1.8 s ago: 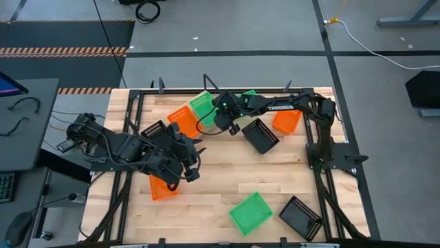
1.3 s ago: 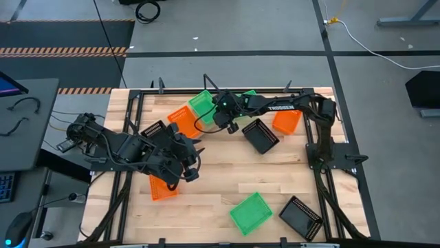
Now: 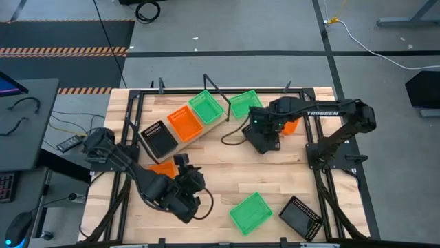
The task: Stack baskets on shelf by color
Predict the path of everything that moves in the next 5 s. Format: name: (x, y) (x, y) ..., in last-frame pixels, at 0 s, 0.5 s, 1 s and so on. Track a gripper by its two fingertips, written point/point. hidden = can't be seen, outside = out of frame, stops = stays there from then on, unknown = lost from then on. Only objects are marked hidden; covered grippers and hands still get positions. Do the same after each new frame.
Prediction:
black plastic basket: (261, 136) (261, 136) (261, 136) (261, 136) (261, 136) (261, 136) (265, 138) (243, 140) (231, 158) (222, 163) (213, 167)
robot's left gripper: (201, 167)/(203, 174) (213, 182)/(214, 188) (230, 178)/(230, 184) (233, 173)/(233, 178) (231, 176)/(231, 182) (229, 199)/(228, 205) (228, 201)/(227, 207) (219, 187)/(218, 194) (209, 172)/(210, 178) (207, 172)/(208, 178) (202, 175)/(203, 181)
robot's right gripper: (268, 138)/(268, 132) (276, 146)/(275, 136) (273, 151)/(271, 142) (272, 151)/(270, 142) (273, 154)/(270, 145) (271, 154)/(269, 146) (266, 152)/(266, 152) (249, 156)/(249, 155) (242, 173)/(242, 173) (220, 182)/(219, 181) (225, 183)/(220, 174)

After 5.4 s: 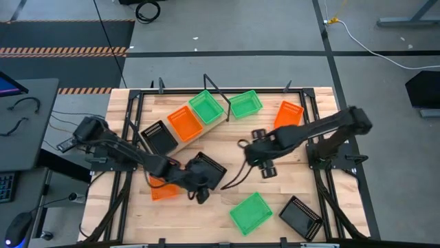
black plastic basket: (206, 171) (204, 171) (203, 170) (202, 169) (201, 167) (203, 166) (206, 165) (197, 153) (182, 146) (161, 138) (160, 137)
robot's left gripper: (212, 181)/(214, 185) (215, 177)/(218, 182) (222, 176)/(225, 181) (220, 177)/(227, 186) (211, 174)/(217, 182) (214, 179)/(214, 179) (215, 181)/(215, 181) (201, 167)/(201, 167) (189, 159)/(190, 160) (167, 152)/(167, 152) (165, 150)/(165, 150)
robot's right gripper: (257, 162)/(255, 152) (271, 152)/(269, 142) stops

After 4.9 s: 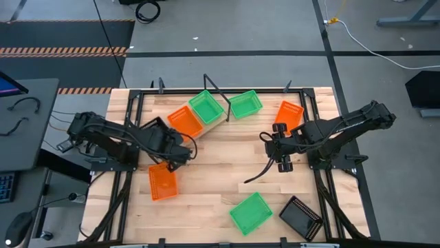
robot's left gripper: (166, 149)/(167, 150) (167, 150)/(167, 151) (169, 148)/(169, 150) (165, 145)/(171, 153) (178, 160)/(182, 168) (171, 196)/(174, 204) (166, 204)/(169, 213) (157, 201)/(160, 209) (156, 195)/(158, 204) (163, 198)/(164, 206) (168, 201)/(170, 210)
robot's right gripper: (271, 155)/(270, 145) (270, 156)/(269, 145) (270, 156)/(269, 145) (270, 156)/(269, 145) (270, 156)/(269, 145) (270, 156)/(268, 145) (265, 156)/(263, 145) (266, 154)/(266, 144) (273, 150)/(275, 140) (277, 134)/(281, 126) (277, 129)/(280, 121)

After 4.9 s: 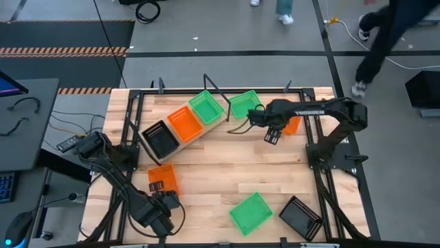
orange plastic basket: (288, 118) (289, 118) (290, 118) (290, 119) (278, 126) (237, 143) (212, 134) (193, 126) (185, 120) stops
robot's left gripper: (167, 200)/(169, 208) (171, 203)/(173, 212) (178, 204)/(180, 212) (186, 197)/(189, 205) (192, 187)/(196, 195) (195, 180)/(200, 188) (189, 161)/(194, 169) (170, 128)/(177, 133) (161, 111)/(169, 115) (158, 105)/(165, 110) (158, 106)/(165, 111)
robot's right gripper: (277, 131)/(280, 122) (274, 129)/(278, 121) (280, 133)/(283, 126) (284, 134)/(284, 133) (274, 142)/(274, 142) (246, 161)/(246, 161) (220, 153)/(219, 153) (205, 140)/(205, 140) (195, 130)/(195, 130) (193, 125)/(193, 125) (192, 127)/(192, 127)

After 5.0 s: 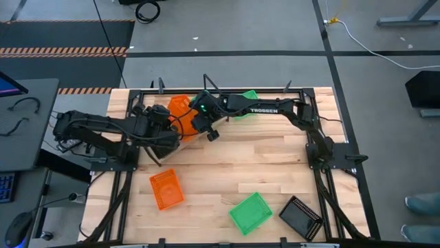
robot's left gripper: (158, 106)/(165, 111) (160, 106)/(167, 111) (160, 106)/(167, 111) (182, 115)/(188, 122) (205, 128)/(207, 135) (202, 147)/(203, 155) (185, 181)/(187, 189) (216, 205)/(213, 214) (231, 213)/(226, 220) (232, 219)/(228, 222) (235, 216)/(231, 222)
robot's right gripper: (192, 127)/(192, 127) (193, 129)/(193, 127) (193, 131)/(191, 127) (222, 133)/(220, 128) (252, 126)/(252, 121) (259, 136)/(260, 132) (259, 161)/(258, 156) (266, 166)/(266, 161) stops

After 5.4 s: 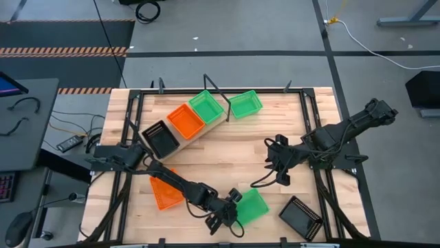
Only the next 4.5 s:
green plastic basket: (247, 208) (244, 177) (240, 160) (241, 158) (241, 159) (241, 160) stops
robot's left gripper: (236, 213)/(232, 217) (243, 191)/(243, 191) (237, 174)/(237, 174) (239, 173)/(239, 176) (240, 171)/(240, 177) (234, 166)/(234, 171) (242, 170)/(242, 175) (240, 156)/(240, 162) (220, 144)/(221, 150) (209, 142)/(209, 148)
robot's right gripper: (265, 168)/(265, 162) (257, 163)/(258, 157) (251, 161)/(252, 155) (252, 164)/(252, 159) (252, 166)/(252, 161) (254, 169)/(255, 164) (259, 156)/(260, 150) (265, 163)/(266, 157) (262, 170)/(262, 164) (244, 186)/(242, 176)

